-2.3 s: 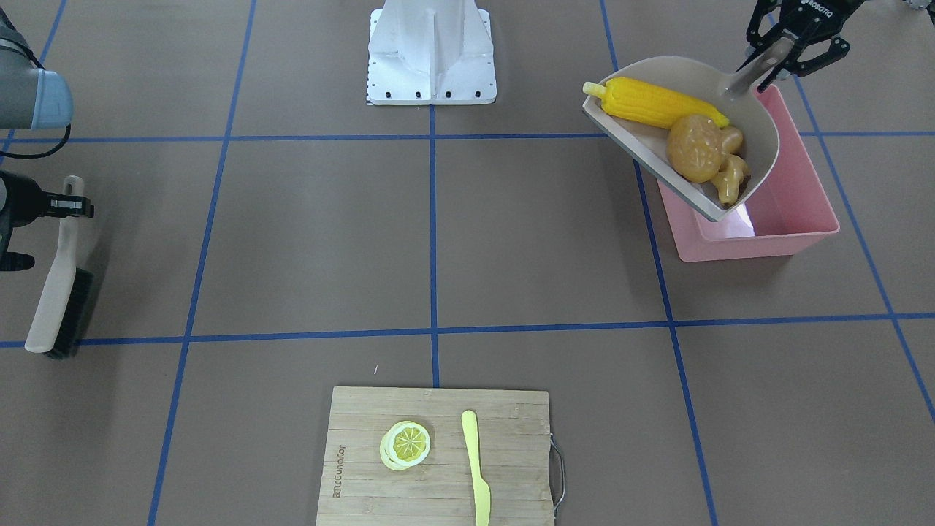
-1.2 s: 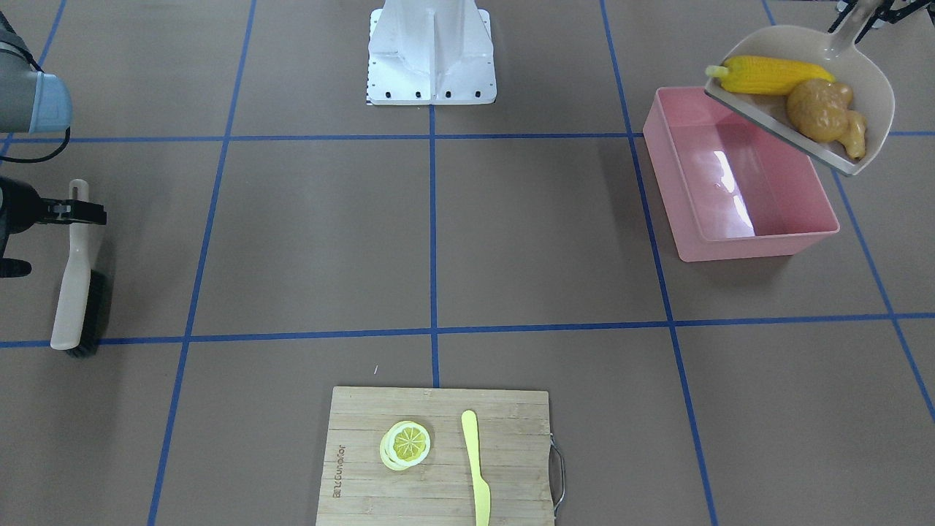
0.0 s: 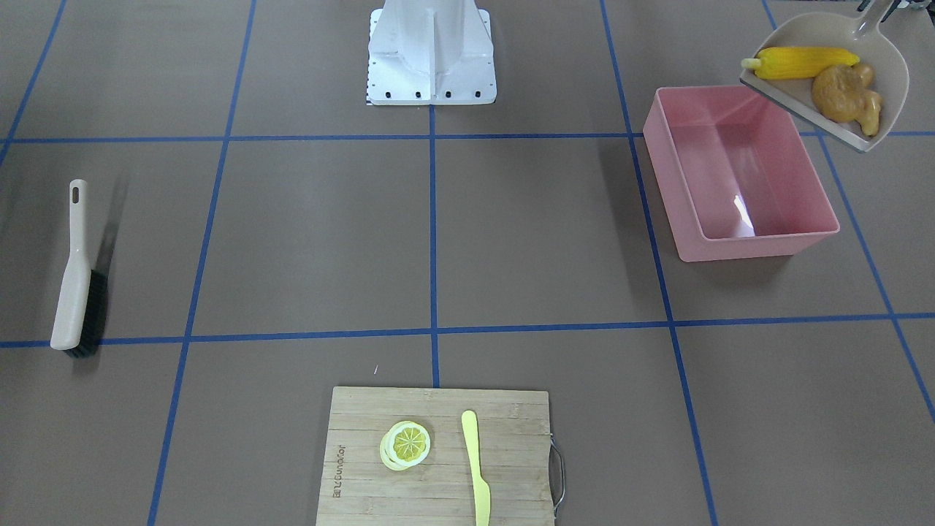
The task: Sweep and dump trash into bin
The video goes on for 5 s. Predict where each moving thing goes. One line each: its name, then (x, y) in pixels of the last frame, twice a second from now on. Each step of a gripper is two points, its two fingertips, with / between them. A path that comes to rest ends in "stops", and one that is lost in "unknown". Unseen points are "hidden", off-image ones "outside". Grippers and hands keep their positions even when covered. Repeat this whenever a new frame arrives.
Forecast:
white dustpan: (831, 73) (820, 83) (805, 90) (788, 89) (784, 84) (779, 79) (780, 79) (784, 84) (789, 90) (789, 103) (770, 128)
yellow corn cob: (802, 61) (790, 74) (775, 83) (759, 94) (743, 126) (727, 158) (719, 174) stops
brown potato: (839, 92) (823, 104) (807, 114) (784, 123) (751, 149) (719, 175) (702, 188) stops
tan ginger root: (868, 99) (851, 111) (832, 118) (813, 121) (799, 134) (785, 146) (772, 155) (758, 162) (745, 168) stops
robot's left gripper: (879, 28)/(861, 19) (866, 41)/(849, 32) (852, 44)/(836, 34) (841, 39)/(826, 28) (835, 22)/(820, 12) (838, 18)/(822, 8) (842, 18)/(826, 9) (842, 20)/(826, 11) (842, 30)/(825, 21) (842, 48)/(824, 39) (825, 86)/(806, 75)

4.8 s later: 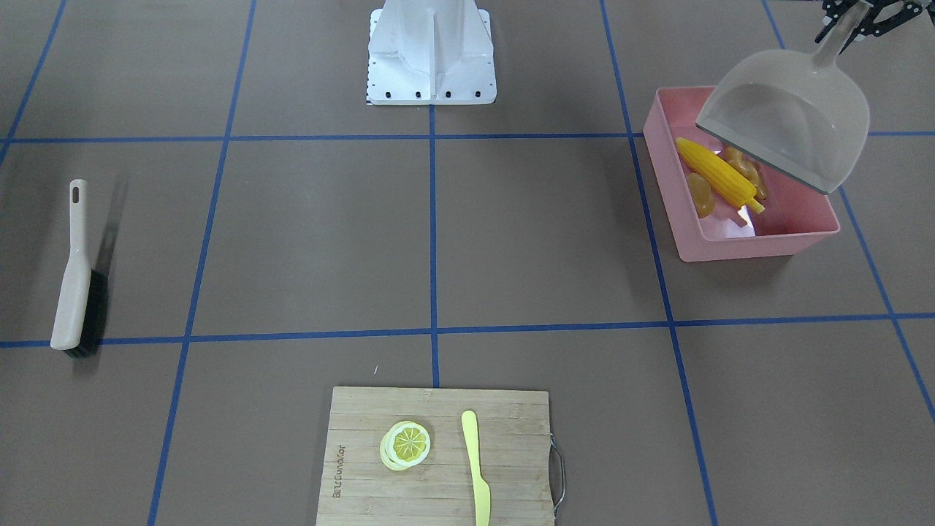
white dustpan: (789, 111) (741, 153) (693, 195) (654, 206) (611, 226) (565, 253) (538, 233) (522, 205) (537, 201) (548, 198) (551, 202)
robot's left gripper: (834, 67)/(815, 57) (808, 115)/(789, 104) (768, 144)/(750, 131) (742, 160)/(727, 145) (709, 216)/(697, 199) (655, 246)/(647, 229) (612, 218)/(607, 201) (601, 201)/(597, 185) (617, 200)/(614, 184) (626, 207)/(623, 186) (636, 216)/(629, 173)

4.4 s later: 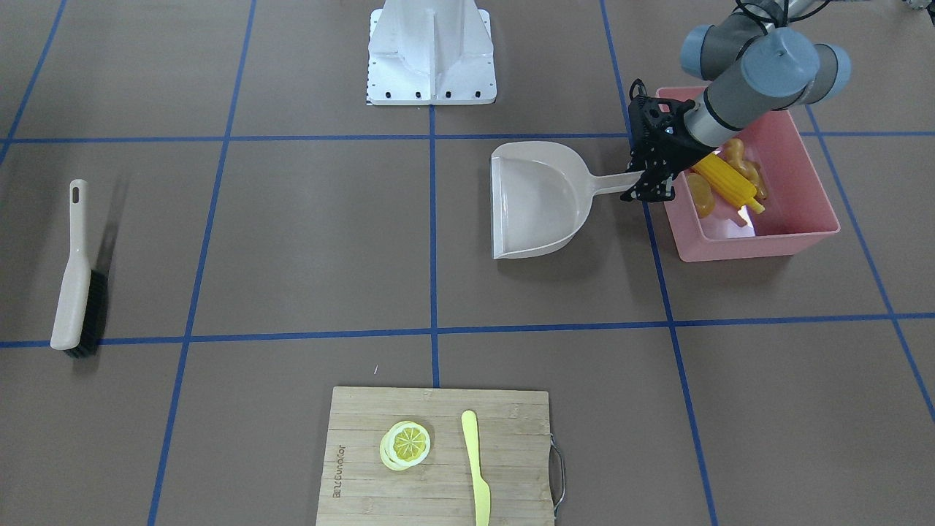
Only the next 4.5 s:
robot's left gripper: (624, 205)/(622, 188) (633, 215)/(627, 174) (657, 220)/(645, 175) (761, 248)/(715, 203) (920, 260)/(842, 237) outside outside outside stops

